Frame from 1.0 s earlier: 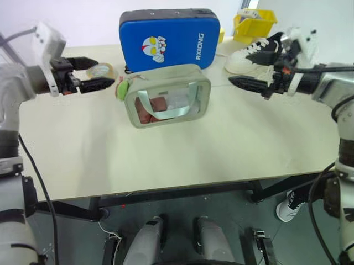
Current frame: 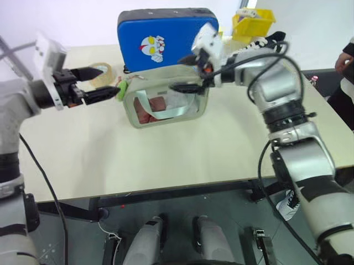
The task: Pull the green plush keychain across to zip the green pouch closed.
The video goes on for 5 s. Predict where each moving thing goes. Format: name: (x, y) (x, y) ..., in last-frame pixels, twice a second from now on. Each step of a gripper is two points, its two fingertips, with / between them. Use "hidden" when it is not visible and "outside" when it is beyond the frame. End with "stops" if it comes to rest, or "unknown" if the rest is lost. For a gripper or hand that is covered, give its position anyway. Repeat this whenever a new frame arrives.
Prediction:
green pouch with clear window: (167, 96) (165, 102) (163, 109) stops
green plush keychain: (122, 90) (119, 95) (115, 101) (116, 100) (114, 101) (117, 102) (128, 98) (138, 93) (147, 89) (153, 86) (153, 86)
left gripper: (103, 72)/(121, 89) (102, 78)/(120, 95) (100, 79)/(119, 95) (96, 79)/(114, 93) (93, 86)/(111, 98) (101, 91)/(117, 103) (116, 86)/(127, 97) (130, 81)/(137, 90) (133, 70)/(144, 86) (116, 97)/(128, 118) (121, 100)/(127, 104)
right gripper: (178, 61)/(169, 87) (177, 84)/(170, 102) (179, 97)/(172, 108) (186, 72)/(176, 100) (195, 97)/(191, 113) (197, 102)/(194, 108) (196, 101)/(193, 107) (195, 100)/(192, 106) (194, 99)/(191, 105) stops

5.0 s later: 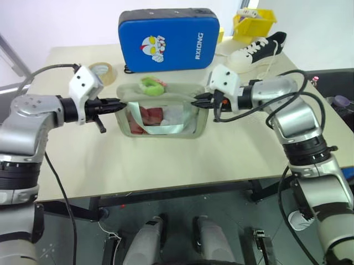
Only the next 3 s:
green pouch with clear window: (162, 110) (164, 110) (167, 109) (171, 107) stops
green plush keychain: (153, 86) (154, 86) (157, 85) (211, 62) hidden hidden (220, 129)
left gripper: (121, 100)/(127, 104) (124, 100)/(130, 104) (126, 100)/(133, 104) (130, 99)/(136, 103) (131, 99)/(137, 103) (126, 92)/(136, 102) (118, 82)/(135, 101)
right gripper: (194, 98)/(190, 103) (178, 65)/(174, 93) (155, 83)/(153, 94) (213, 56)/(211, 61) (218, 100)/(216, 104) (229, 108)/(221, 119) (249, 82)/(233, 105)

